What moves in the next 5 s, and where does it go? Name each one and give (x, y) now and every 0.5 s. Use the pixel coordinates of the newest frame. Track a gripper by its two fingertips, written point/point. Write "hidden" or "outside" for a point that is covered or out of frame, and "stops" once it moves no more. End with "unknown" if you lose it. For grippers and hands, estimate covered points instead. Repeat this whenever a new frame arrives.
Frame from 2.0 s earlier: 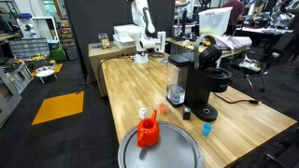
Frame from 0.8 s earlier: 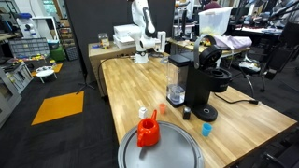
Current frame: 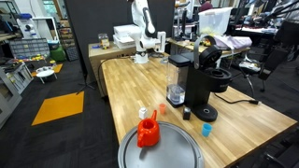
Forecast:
black robot gripper: (262, 79)/(257, 72) (252, 85)/(249, 77) (241, 90)/(241, 82) (232, 106)/(234, 94) (223, 120)/(228, 106) (223, 120)/(228, 106) (222, 121)/(227, 107) (220, 120)/(225, 106) (217, 117)/(223, 103) (215, 116)/(222, 102) (220, 122)/(227, 110)

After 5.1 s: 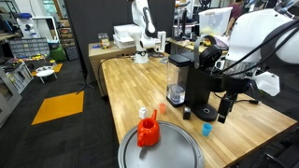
black robot gripper: (221, 123)/(228, 111) (216, 127)/(223, 115) (211, 131)/(219, 120) (211, 132)/(219, 121) (209, 133)/(218, 122) (207, 134)/(217, 124) (208, 134)/(218, 124) (208, 134)/(217, 124) (206, 135)/(216, 125) (204, 136)/(214, 127) (204, 136)/(212, 129)

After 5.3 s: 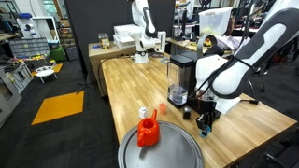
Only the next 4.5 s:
small blue cup: (205, 131) (204, 129) (202, 137) (200, 146) (196, 153) (186, 156) (185, 160) stops
black robot gripper: (205, 135)/(211, 129) (204, 133)/(209, 128) (203, 142)/(206, 136) (202, 152)/(204, 145) (198, 160)/(200, 153) (188, 162)/(190, 155) (187, 165)/(188, 158) (188, 166)/(189, 159) (187, 166)/(189, 155) (185, 166)/(188, 152)

